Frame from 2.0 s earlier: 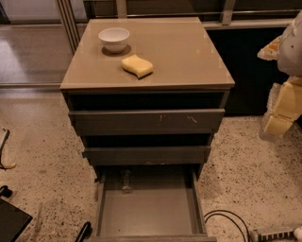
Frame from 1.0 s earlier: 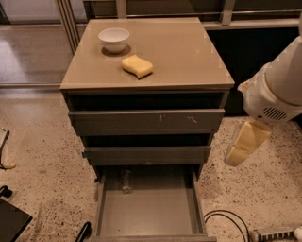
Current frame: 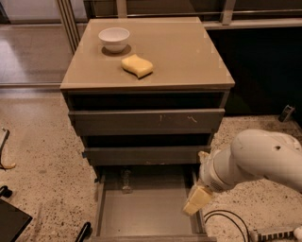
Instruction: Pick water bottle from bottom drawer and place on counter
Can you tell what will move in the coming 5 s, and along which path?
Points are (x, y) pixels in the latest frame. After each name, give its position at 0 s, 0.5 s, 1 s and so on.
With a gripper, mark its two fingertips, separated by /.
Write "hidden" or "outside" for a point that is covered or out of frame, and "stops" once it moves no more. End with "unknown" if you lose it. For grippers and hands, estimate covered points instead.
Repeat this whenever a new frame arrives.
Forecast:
robot gripper: (186, 213)/(199, 153) (172, 212)/(188, 160) (159, 205)/(180, 161) (160, 206)/(181, 163) (159, 210)/(180, 169) (155, 216)/(176, 178) (147, 220)/(164, 185) (141, 218)/(159, 186) (136, 215)/(154, 184) (126, 209)/(145, 180) (122, 207)/(141, 178)

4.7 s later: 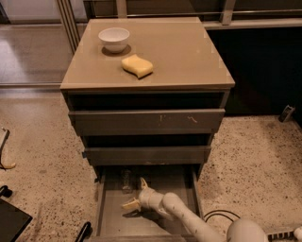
clear plastic water bottle: (126, 180) (126, 180) (126, 180) (126, 180) (126, 180) (126, 180) (126, 180) (126, 178) (125, 176) (129, 176) (134, 177)
robot gripper: (123, 207)/(142, 178) (122, 206)/(141, 178) (122, 204)/(142, 178) (120, 201)/(141, 176) (118, 200)/(139, 174) (116, 196)/(137, 171) (114, 192)/(135, 169) (116, 187)/(133, 171) (119, 183)/(130, 173) (125, 182)/(135, 174) (132, 185)/(142, 176)

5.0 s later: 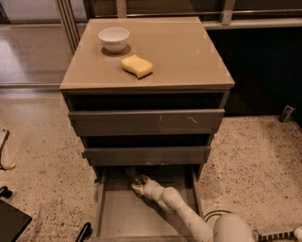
clear plastic water bottle: (134, 177) (143, 178) (151, 181) (157, 185) (160, 186) (164, 188) (171, 188) (170, 188) (170, 188) (168, 186) (168, 185)
robot gripper: (132, 185)/(142, 176) (143, 188)/(152, 178) (154, 193)/(160, 180) (162, 196)/(166, 181) (167, 198)/(170, 182) (172, 200)/(173, 183) (180, 200)/(180, 181) (181, 203)/(180, 181) (182, 206)/(180, 180) (182, 204)/(179, 177) (182, 204)/(178, 176)

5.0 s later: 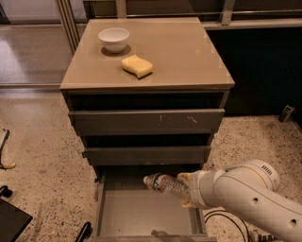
clear plastic water bottle: (168, 185) (170, 177) (177, 159) (186, 136) (193, 113) (200, 91) (205, 69) (204, 58) (201, 51) (198, 49) (196, 54)
robot gripper: (182, 204)/(178, 176) (184, 196)/(182, 168) (190, 177)/(189, 150) (197, 153)/(198, 128) (203, 132)/(208, 106) (208, 111)/(216, 86) (209, 90)/(222, 68) (207, 81)/(218, 58) (202, 72)/(214, 52) (198, 67)/(210, 50) (194, 69)/(208, 54)

